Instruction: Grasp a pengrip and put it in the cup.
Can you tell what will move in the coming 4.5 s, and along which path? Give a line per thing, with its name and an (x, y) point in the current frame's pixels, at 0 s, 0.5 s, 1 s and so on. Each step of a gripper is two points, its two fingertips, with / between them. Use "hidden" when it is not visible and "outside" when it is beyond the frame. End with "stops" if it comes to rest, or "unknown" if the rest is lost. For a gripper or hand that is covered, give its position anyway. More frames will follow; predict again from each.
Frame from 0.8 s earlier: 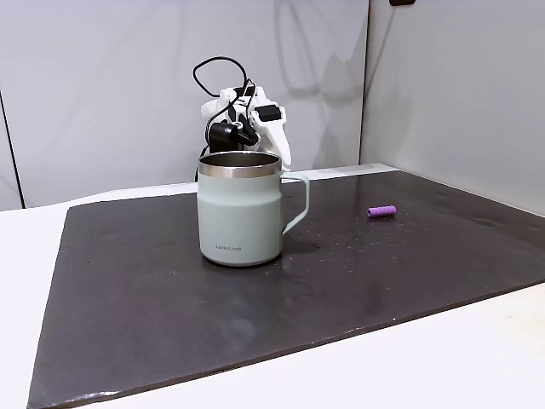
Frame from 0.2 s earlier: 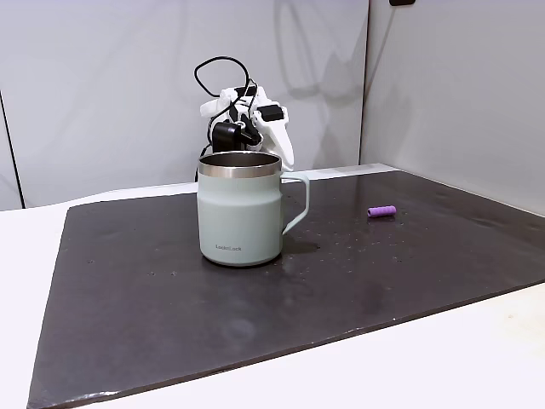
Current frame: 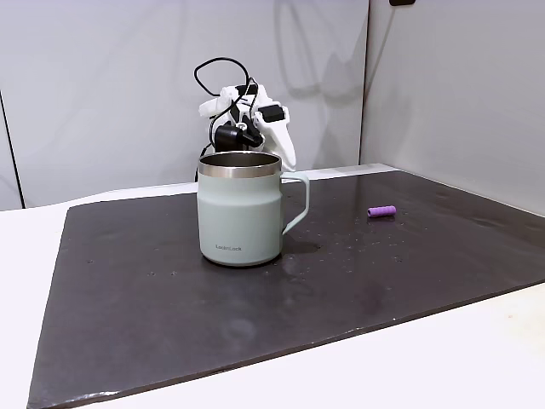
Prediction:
purple pen grip: (381, 211) (381, 211) (381, 211) (381, 211) (381, 211) (381, 211) (380, 152) (354, 111) (291, 104) (255, 105)
white robot gripper: (294, 167)/(290, 171) (319, 113)/(315, 118) (349, 145)/(338, 145) (380, 176)/(360, 172) (402, 204)/(378, 196) (392, 218)/(376, 210) (387, 156)/(375, 150) (359, 114)/(351, 111) (295, 107)/(291, 104) (257, 108)/(255, 104)

